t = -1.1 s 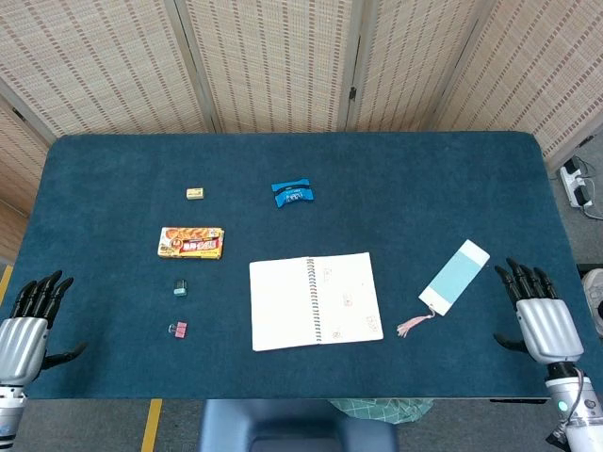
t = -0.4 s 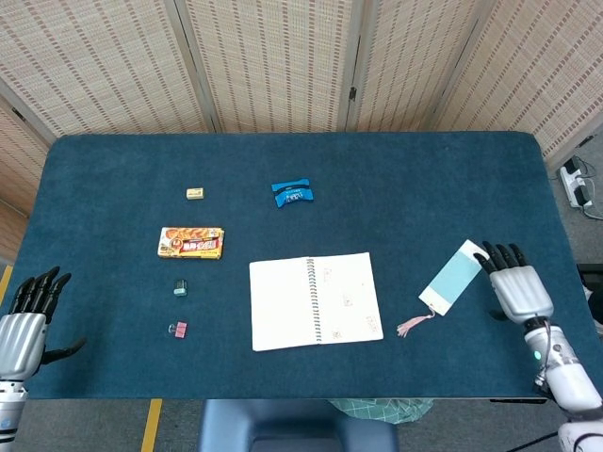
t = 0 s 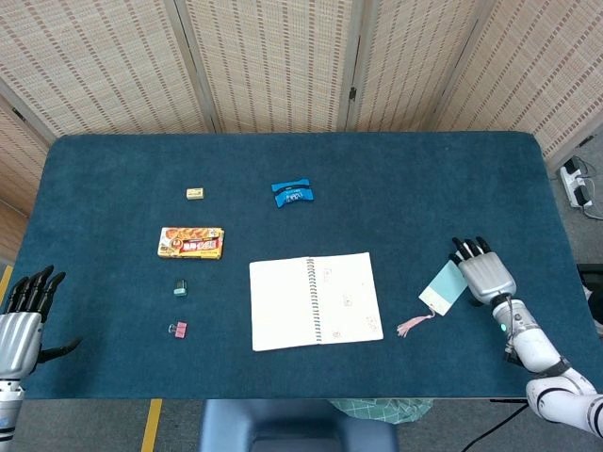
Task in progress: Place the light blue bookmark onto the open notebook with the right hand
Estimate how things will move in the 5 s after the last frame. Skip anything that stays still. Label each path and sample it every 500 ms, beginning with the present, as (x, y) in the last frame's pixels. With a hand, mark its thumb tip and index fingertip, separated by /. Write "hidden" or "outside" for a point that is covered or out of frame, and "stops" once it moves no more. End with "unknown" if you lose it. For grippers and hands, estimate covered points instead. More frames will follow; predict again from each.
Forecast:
light blue bookmark with pink tassel: (453, 279) (453, 279) (453, 279) (452, 279) (442, 274) (382, 273) (339, 308) (355, 313) (349, 308) (338, 306) (336, 304)
right robot hand: (468, 299)/(449, 256) (453, 289)/(435, 261) (450, 284)/(434, 263) (447, 281)/(434, 263) (440, 278)/(426, 259) (378, 282)/(361, 265) (337, 315)/(319, 306) (350, 322)/(332, 316) (342, 319)/(325, 315) (332, 317)/(315, 314) (330, 315)/(313, 311)

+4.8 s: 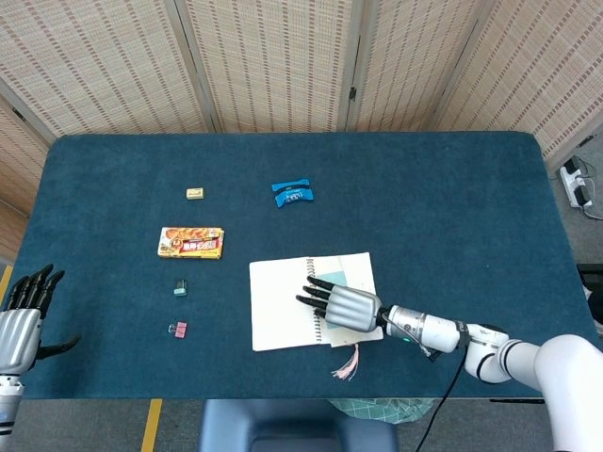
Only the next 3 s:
right robot hand: (331, 315)/(314, 312) (330, 315)/(313, 311) (328, 314)/(312, 311) (328, 314)/(312, 311) (327, 316)/(310, 313) (331, 316)/(312, 309) (366, 310)/(328, 276)

